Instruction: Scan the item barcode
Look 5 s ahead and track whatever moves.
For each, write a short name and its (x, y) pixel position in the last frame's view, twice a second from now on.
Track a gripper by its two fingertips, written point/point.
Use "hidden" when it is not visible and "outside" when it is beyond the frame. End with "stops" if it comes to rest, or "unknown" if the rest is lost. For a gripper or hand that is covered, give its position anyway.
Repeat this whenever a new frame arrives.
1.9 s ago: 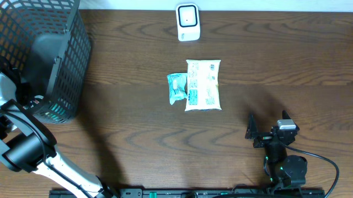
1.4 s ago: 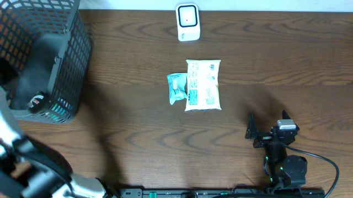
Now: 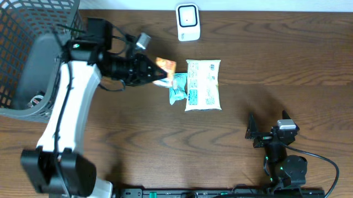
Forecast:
small orange pack: (165, 72) (167, 73) (132, 80) (143, 85) (151, 89) (159, 91) (160, 92) stops
robot's left gripper: (165, 77)/(166, 76) (169, 78)/(170, 77) (129, 77)/(131, 77) (140, 83)/(142, 83) (149, 90)/(161, 92) (161, 88)/(173, 89) (169, 88)/(180, 89) (149, 71)/(162, 70) (65, 30)/(85, 20) (8, 63)/(20, 37) (13, 84)/(25, 60)

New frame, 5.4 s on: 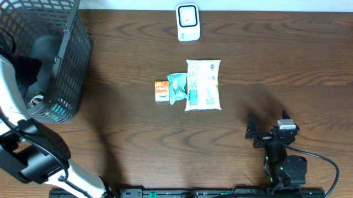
small teal tissue pack: (56, 112) (56, 112) (56, 112) (56, 112) (45, 97) hidden (97, 22) hidden (149, 63) (153, 70) (153, 70)
robot's left gripper: (27, 101)/(38, 75) (47, 112)/(56, 88) (54, 108)/(67, 90) (57, 108)/(62, 103) (51, 93)/(52, 93) outside (94, 18)/(95, 17) (143, 41)/(144, 41) (151, 59)/(152, 59) (155, 67)/(163, 64) (128, 26)/(148, 19)

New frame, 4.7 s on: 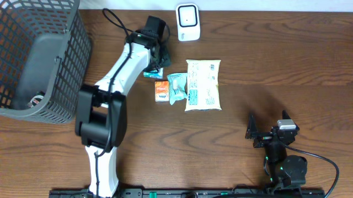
dark box with round label: (37, 101) hidden hidden (37, 101) (37, 101) (37, 101) (37, 101) (37, 101) (37, 101) (37, 101) (35, 93)
robot's left gripper: (154, 64)/(164, 61) (74, 3)/outside outside/(14, 15) outside/(19, 57) (10, 94)/(30, 71) (10, 97)/(30, 75) (12, 104)/(31, 83) (29, 108)/(47, 88) (34, 109)/(51, 89) (38, 107)/(50, 93) (40, 105)/(50, 93)

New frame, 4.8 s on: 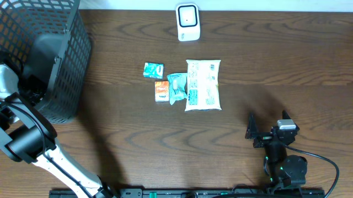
dark box with round label: (37, 101) (31, 82) (17, 41) (53, 16) hidden hidden (142, 81) (143, 84) stops
robot's left gripper: (39, 106)/(49, 94) (37, 95)/(46, 81) (3, 38)/(8, 21) (42, 7)/outside (133, 33)/(151, 29) (130, 66)/(147, 68) (134, 77)/(150, 79) (136, 81)/(152, 82) (135, 79)/(156, 81) (111, 65)/(144, 66) (87, 78)/(122, 71)

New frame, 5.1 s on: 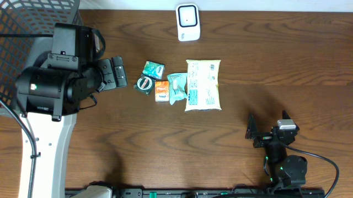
large white snack bag: (203, 85) (203, 85) (203, 85) (203, 85) (203, 85) (203, 85) (203, 85) (203, 85) (203, 85) (206, 85) (210, 84)
robot's right gripper: (251, 113)/(281, 111) (251, 113)/(281, 111) (239, 117)/(252, 115) (250, 120)/(262, 106) (249, 88)/(275, 79) (228, 50)/(252, 50) (217, 66)/(238, 70) (201, 86)/(209, 87) (193, 100)/(194, 100) (201, 106)/(201, 106) (230, 99)/(231, 99)

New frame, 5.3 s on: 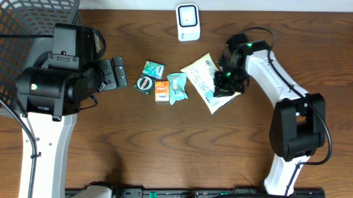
large white snack bag: (211, 84) (211, 84) (213, 81) (213, 81) (214, 81) (215, 81) (215, 82) (214, 84) (221, 84) (229, 84) (235, 85)
robot's right gripper: (213, 95)/(214, 96) (211, 100)/(212, 100) (242, 85)/(242, 85) (206, 76)/(206, 76) (214, 92)/(214, 92) (256, 99)/(256, 99) (214, 51)/(218, 52) (187, 59)/(191, 60) (211, 89)/(215, 89) (249, 82)/(256, 83) (256, 97)/(259, 98)

